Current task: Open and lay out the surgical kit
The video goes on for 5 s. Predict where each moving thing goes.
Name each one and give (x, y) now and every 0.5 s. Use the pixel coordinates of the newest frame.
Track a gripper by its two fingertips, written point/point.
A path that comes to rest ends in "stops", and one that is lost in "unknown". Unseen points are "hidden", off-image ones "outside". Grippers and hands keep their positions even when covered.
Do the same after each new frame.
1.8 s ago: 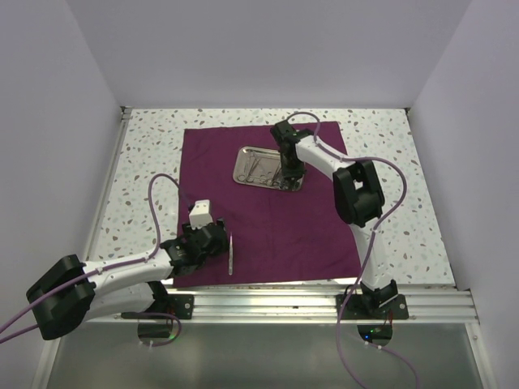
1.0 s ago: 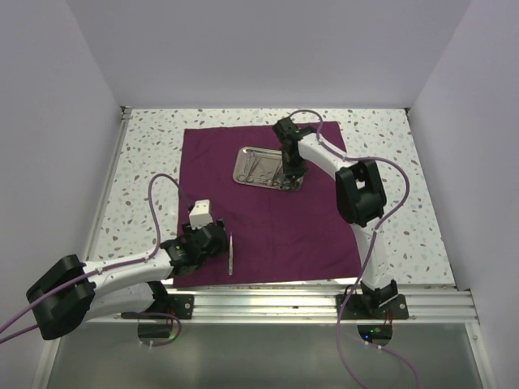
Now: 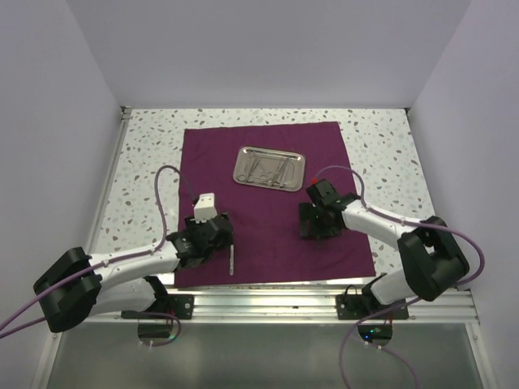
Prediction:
thin steel tweezers: (253, 167) (253, 167) hidden hidden hidden hidden hidden hidden hidden (221, 238) (221, 239)
robot's left gripper: (205, 233)/(227, 230) (225, 205)/(248, 205) (250, 155)/(262, 157) (251, 156)/(261, 158) (251, 159)/(255, 159) (253, 160)/(253, 160) (249, 162)/(252, 162) (248, 161)/(248, 161) (235, 151)/(235, 151) (226, 223)/(226, 223) (217, 228)/(235, 228)
robot's right gripper: (303, 236)/(324, 235) (301, 209)/(329, 209) (303, 206)/(331, 205) (303, 208)/(331, 206) (303, 208)/(331, 206) (303, 208)/(331, 206) (303, 208)/(331, 206) (303, 208)/(331, 206) (303, 208)/(331, 206) (296, 207)/(323, 206) (279, 182)/(300, 184)

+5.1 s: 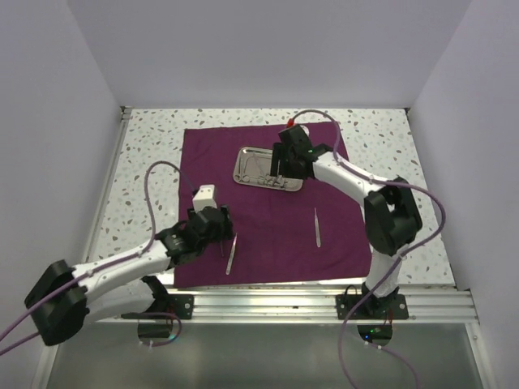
thin steel tweezers: (278, 170) (278, 170) (281, 171) (284, 171) (284, 172) (273, 187) (236, 232) (229, 241) (226, 245) stops
robot's left gripper: (212, 225)/(231, 224) (202, 227)/(224, 227) (203, 229)/(224, 229) (203, 230)/(225, 230) (204, 230)/(225, 230) (204, 230)/(225, 231) (201, 227)/(221, 226) stops
robot's right gripper: (274, 173)/(292, 175) (275, 169)/(288, 171) (280, 170)/(292, 173) (286, 170)/(291, 172) (288, 170)/(290, 170) (272, 183)/(274, 183) (236, 235)/(237, 235) (223, 244)/(230, 245) (224, 237)/(244, 236) (271, 160)/(280, 161) (283, 156)/(290, 156)

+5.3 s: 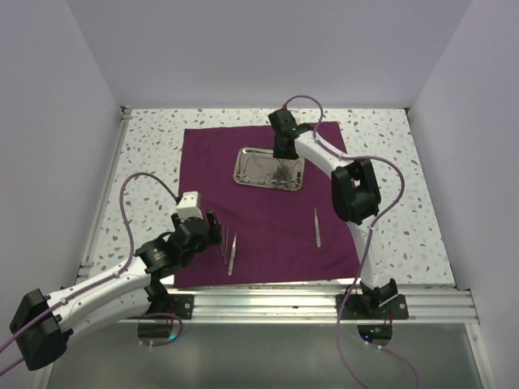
flat steel scalpel handle: (283, 169) (282, 169) (283, 169) (289, 169) (296, 176) (304, 193) (312, 210) stops
robot's left gripper: (199, 228)/(219, 226) (199, 229)/(219, 227) (199, 229)/(219, 228) (199, 229)/(219, 228) (199, 229)/(219, 228) (199, 231)/(220, 230) (199, 231)/(219, 230) (199, 231)/(219, 230) (199, 230)/(219, 229) (198, 231)/(219, 229) (228, 200)/(251, 201)
robot's right gripper: (281, 157)/(288, 157) (283, 160)/(287, 161) (284, 160)/(284, 160) (286, 154)/(286, 154) (306, 177)/(306, 177) (319, 213)/(319, 213) (306, 202)/(317, 203) (300, 205)/(302, 205) (305, 214)/(306, 214) (312, 214)/(313, 214) (304, 202)/(331, 204)

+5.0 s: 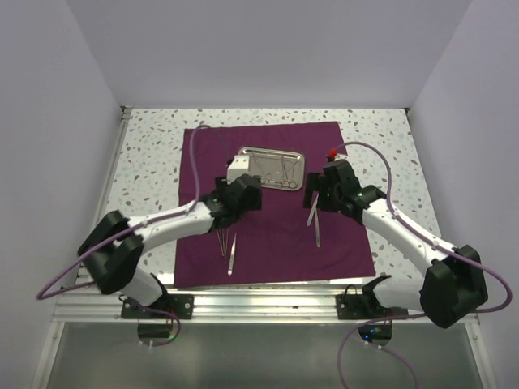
bright steel scissors: hidden hidden hidden (243, 169) (243, 169) (243, 169) (243, 166) (250, 201) (265, 241) (267, 249) (268, 250)
robot's left gripper: (232, 196)/(255, 196) (247, 162)/(267, 161) (238, 158)/(257, 157) (239, 160)/(256, 160) (241, 159)/(249, 158) (245, 156)/(245, 156) (243, 157)/(243, 157) (251, 179)/(251, 179) (269, 229)/(269, 229) (246, 224)/(270, 222) (198, 228)/(223, 225)
robot's right gripper: (304, 202)/(331, 204) (306, 204)/(333, 206) (306, 205)/(332, 206) (305, 206)/(331, 208) (304, 206)/(330, 208) (303, 208)/(329, 209) (303, 207)/(328, 209) (303, 207)/(328, 208) (304, 207)/(329, 209) (294, 197)/(318, 199) (250, 164)/(272, 165)

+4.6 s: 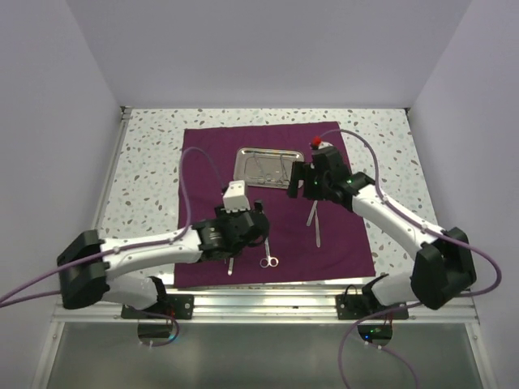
slim steel scissors: (261, 170) (261, 170) (261, 170) (262, 170) (266, 170) (272, 169) (274, 166) (276, 165) (273, 193) (269, 227) (270, 241)
robot's left gripper: (239, 221)/(263, 219) (196, 230)/(222, 228) (199, 230)/(224, 229) (199, 231)/(224, 231) stops
robot's right gripper: (288, 192)/(312, 193) (248, 163)/(269, 164) (244, 155)/(264, 155) (260, 155)/(269, 154) (268, 154)/(269, 153) (272, 154)/(272, 154) (275, 149)/(275, 149) (276, 145)/(277, 145) (279, 165)/(279, 165) (268, 211)/(268, 211) (267, 218)/(271, 218)

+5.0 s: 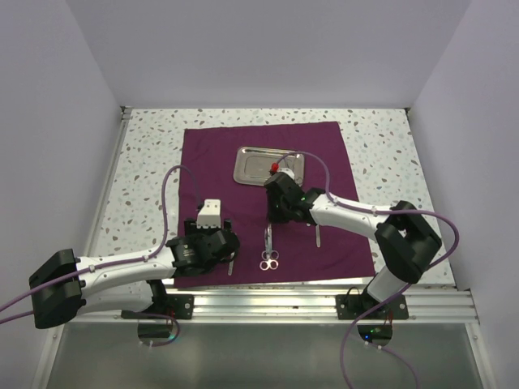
ring-handled steel forceps: (289, 170) hidden (289, 170) (288, 170) (287, 170) (288, 170) (289, 168) (278, 225) (280, 242) stops
robot's right gripper: (267, 218)/(271, 218) (263, 184)/(287, 184) (278, 160)/(297, 161) (284, 165)/(294, 165) (288, 165)/(288, 165) (288, 167)/(289, 167) (290, 160)/(290, 160) (276, 219)/(276, 219) (262, 228)/(288, 227) (276, 162)/(301, 167) (280, 152)/(295, 155)

